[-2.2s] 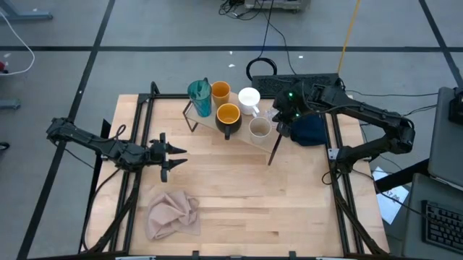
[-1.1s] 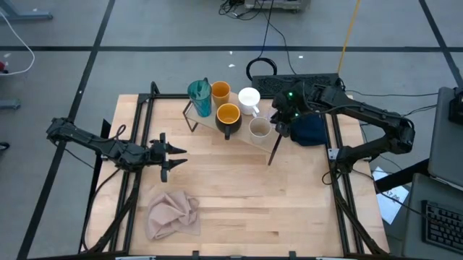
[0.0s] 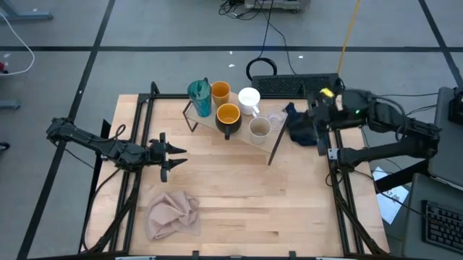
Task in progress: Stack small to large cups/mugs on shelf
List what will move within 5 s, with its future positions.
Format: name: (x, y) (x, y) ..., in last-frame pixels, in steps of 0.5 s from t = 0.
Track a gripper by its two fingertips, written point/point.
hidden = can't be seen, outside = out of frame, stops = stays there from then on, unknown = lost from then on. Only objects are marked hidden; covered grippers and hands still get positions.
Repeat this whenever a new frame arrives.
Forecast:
robot's left gripper: (187, 152)/(188, 159) (187, 154)/(187, 162) (187, 153)/(188, 161) (187, 153)/(188, 160) (187, 153)/(188, 160) (187, 153)/(188, 160) (187, 152)/(188, 160) (181, 154)/(180, 162) (179, 159)/(176, 167) (182, 149)/(181, 157) (182, 142)/(183, 149)
robot's right gripper: (288, 130)/(287, 125) (296, 151)/(295, 147) (311, 149)/(310, 145) (296, 156)/(295, 152) (298, 155)/(297, 151) (294, 153)/(293, 150) (291, 155)/(291, 152) stops

